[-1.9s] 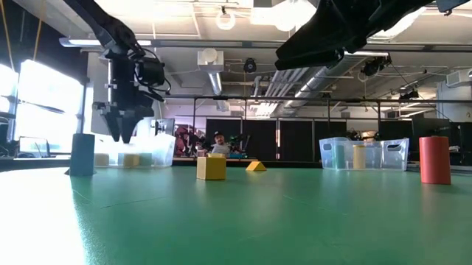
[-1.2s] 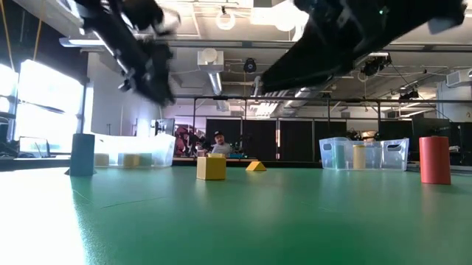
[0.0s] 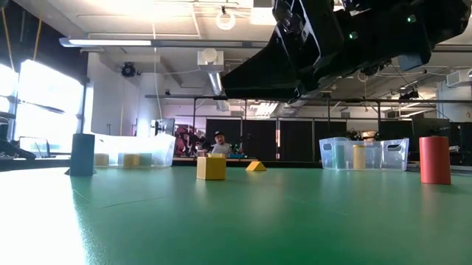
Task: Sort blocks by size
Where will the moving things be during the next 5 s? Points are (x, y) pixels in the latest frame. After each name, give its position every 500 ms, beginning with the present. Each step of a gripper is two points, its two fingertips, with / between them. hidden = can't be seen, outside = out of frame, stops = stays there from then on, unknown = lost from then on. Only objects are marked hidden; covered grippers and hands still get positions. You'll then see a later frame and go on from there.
yellow cylinder: hidden hidden hidden hidden hidden (153, 74) (196, 48) (196, 30) (199, 24) (203, 21) (202, 13)
robot's left gripper: outside outside outside outside outside (164, 69)/(162, 60) (187, 52)/(183, 40) (190, 35)/(185, 23) (197, 12)/(193, 0) (196, 20)/(194, 10) (196, 12)/(193, 1)
robot's right gripper: (223, 83)/(226, 93) (223, 83)/(226, 92) (224, 85)/(227, 94) (224, 83)/(226, 93) (228, 72)/(227, 83) (242, 65)/(244, 68) (228, 58)/(234, 65) (218, 37)/(218, 51) (216, 6)/(218, 23) (213, 8)/(215, 29) (214, 3)/(215, 25)

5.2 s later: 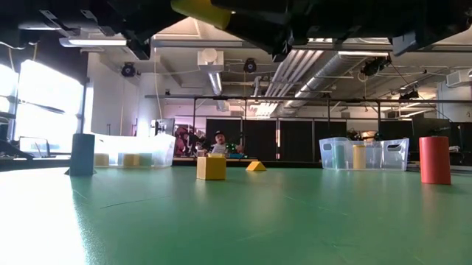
yellow cylinder: (202, 10) (206, 1) (251, 17) (302, 54) (362, 124) (361, 143) (362, 151) (363, 157) stops
robot's left gripper: (195, 7)/outside outside (197, 10)/outside (194, 49)/(192, 28) (195, 49)/(192, 29) (199, 55)/(198, 36) (198, 55)/(198, 36) (199, 55)/(198, 36) (198, 55)/(198, 36) (199, 56)/(199, 37) (203, 57)/(205, 37)
robot's right gripper: outside/(216, 20) outside/(216, 3) (219, 5)/(223, 18) (328, 61)/(333, 64) (360, 121)/(367, 120) (359, 141)/(366, 140) (361, 147)/(368, 146) (356, 143)/(366, 141) (345, 100)/(356, 99) (305, 78)/(311, 81) (298, 65)/(301, 76)

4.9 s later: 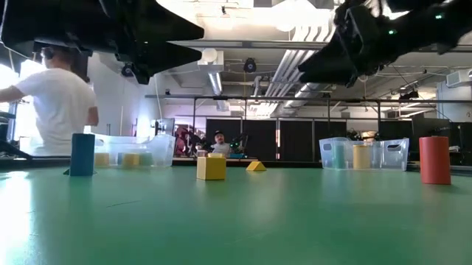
robot's left gripper: (202, 55)/(204, 36) (204, 59)/(207, 40) (179, 5)/outside (151, 37)/(152, 22) (160, 82)/(162, 84) (130, 87)/(127, 92) (80, 84)/(71, 88) (63, 94)/(49, 92) (89, 100)/(83, 93) (94, 116)/(90, 112) (71, 105)/(62, 100)
robot's right gripper: (298, 69)/(299, 79) (290, 74)/(293, 87) (282, 91)/(286, 106) (282, 92)/(286, 106) (279, 85)/(283, 100) outside/(235, 24) (213, 9)/(215, 33) (215, 14)/(216, 38) stops

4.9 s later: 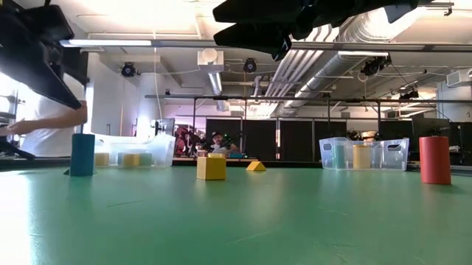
green triangular block: (80, 169) (80, 169) (80, 169) (80, 169) (82, 169) (85, 169) (87, 156) (105, 103) (165, 31) (213, 2) (216, 7)
robot's left gripper: (80, 105)/(73, 101) (54, 142)/(46, 143) (76, 153)/(71, 156) (78, 157)/(74, 162) (81, 166)/(80, 172) (80, 172)/(78, 175) (81, 165)/(81, 167) (94, 106)/(95, 108) (170, 16)/(169, 8) (225, 4)/outside outside
robot's right gripper: (216, 16)/(217, 39) (215, 19)/(217, 41) (216, 22)/(218, 43) (216, 22)/(218, 44) (216, 23)/(218, 44) (217, 24)/(219, 45) (218, 26)/(220, 47) (222, 27)/(224, 44) outside outside outside

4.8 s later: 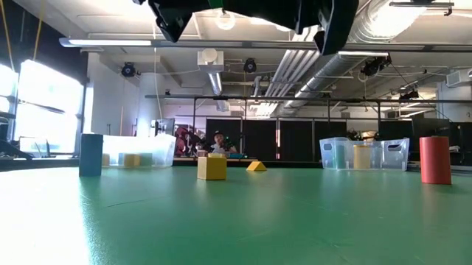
green triangular block: (216, 1) (217, 14) (218, 27) (266, 63) (313, 93) hidden hidden hidden hidden hidden hidden
robot's left gripper: outside (224, 5)/outside (224, 25)/outside (204, 52)/(202, 32) (200, 58)/(197, 42) (201, 59)/(199, 43) (201, 59)/(200, 45) (201, 59)/(200, 45) (203, 58)/(202, 45) (211, 67)/(212, 55) (244, 80)/(250, 69)
robot's right gripper: (224, 1)/outside outside (225, 4)/(225, 4) (251, 74)/(251, 74) (443, 70)/(443, 70) outside outside outside outside (383, 96)/(383, 97) (291, 27)/(287, 39)

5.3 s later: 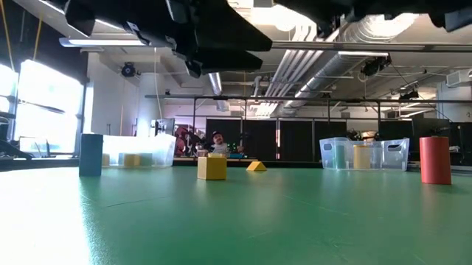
blue cylinder: (91, 155) (91, 155) (91, 155) (91, 155) (91, 155) (93, 153) (127, 80) hidden hidden hidden (197, 18)
robot's left gripper: (262, 63)/(270, 47) (222, 21)/(227, 2) (126, 27)/(129, 13) (87, 105)/(97, 97) (90, 141)/(103, 133) (105, 147)/(113, 143) (146, 87)/(149, 81) outside outside outside (193, 10)/(200, 12)
robot's right gripper: outside outside outside outside outside outside (290, 30)/(281, 47) (223, 21)/(228, 42) outside outside (269, 52)/(270, 53)

